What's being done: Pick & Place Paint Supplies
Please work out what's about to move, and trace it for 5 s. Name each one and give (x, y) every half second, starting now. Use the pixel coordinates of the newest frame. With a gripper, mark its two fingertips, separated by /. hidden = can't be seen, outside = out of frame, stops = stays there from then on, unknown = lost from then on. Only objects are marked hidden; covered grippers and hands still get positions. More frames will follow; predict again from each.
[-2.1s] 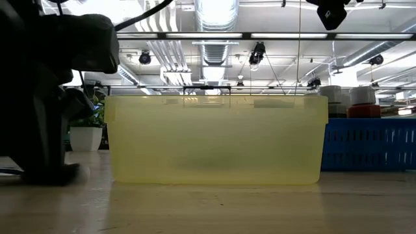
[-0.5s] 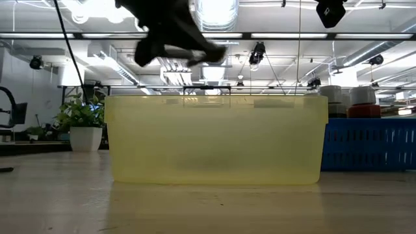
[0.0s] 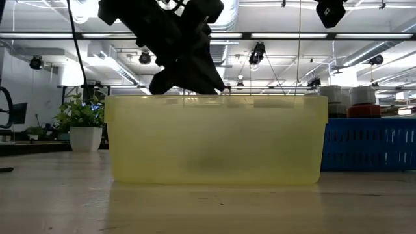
thin black paintbrush: (5, 170) (5, 170) (5, 170) (5, 170) (5, 170) (5, 170) (4, 170) (10, 172) (17, 174) hidden hidden
robot's left gripper: (217, 95)/(223, 88) (184, 65)/(190, 47) outside outside outside outside outside outside outside outside (65, 32)/(65, 32)

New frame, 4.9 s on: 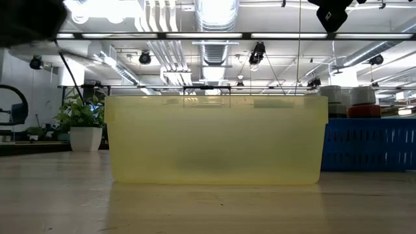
robot's left gripper: outside (176, 65)/(176, 65) (182, 112)/(182, 112) (199, 99)/(203, 91) (197, 1)/outside (142, 26)/(142, 25) (117, 45)/(117, 44) (106, 53)/(106, 53) (105, 59)/(105, 58) (106, 61)/(105, 60) (107, 69)/(106, 68)
robot's right gripper: outside outside outside outside outside outside/(301, 4) outside/(298, 14) (296, 2)/(296, 19) (295, 3)/(296, 20) (295, 4)/(296, 21) outside/(284, 8)

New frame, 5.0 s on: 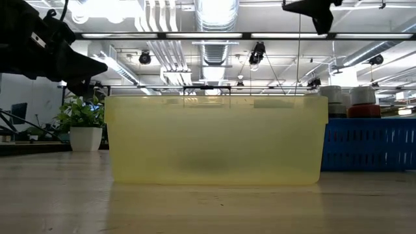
robot's right gripper: outside/(284, 8) outside outside/(342, 6) (346, 14)/(333, 30) (335, 52)/(326, 64) stops

